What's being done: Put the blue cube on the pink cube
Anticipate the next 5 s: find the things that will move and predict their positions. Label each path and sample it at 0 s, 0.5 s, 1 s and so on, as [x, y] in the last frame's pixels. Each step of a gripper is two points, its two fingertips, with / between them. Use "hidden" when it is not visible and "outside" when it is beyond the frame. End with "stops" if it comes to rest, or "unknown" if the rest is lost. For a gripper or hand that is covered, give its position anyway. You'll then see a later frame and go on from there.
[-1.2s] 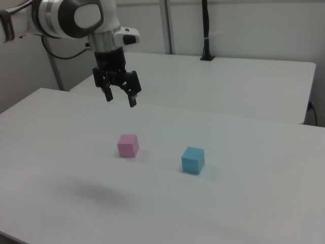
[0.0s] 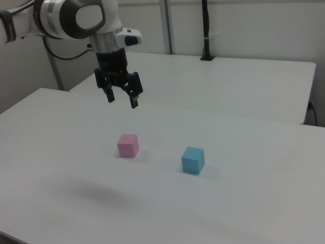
blue cube: [193, 160] [193, 160] [193, 160] [193, 160] [193, 160] [193, 160] [193, 160] [191, 153] [190, 146] [176, 141] [154, 137]
gripper: [136, 107]/[114, 102] [133, 106]/[112, 102] [133, 106]/[112, 102] [162, 109]/[140, 105] [200, 139]/[177, 135] [207, 156]/[185, 154] [203, 157]/[182, 155] [203, 160]/[182, 157] [200, 158]/[187, 156] [175, 126]/[162, 125] [137, 123]/[126, 122]

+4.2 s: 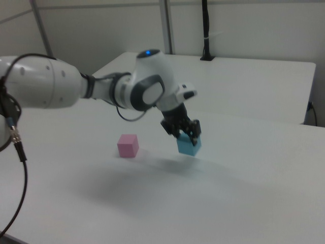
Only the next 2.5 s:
blue cube: [189, 143] [167, 139] [145, 135] [126, 132] stops
gripper: [196, 144]/[183, 143] [157, 121]/[145, 119] [130, 126]/[118, 125] [134, 133]/[122, 133] [137, 133]/[117, 132] [130, 120]/[111, 117]

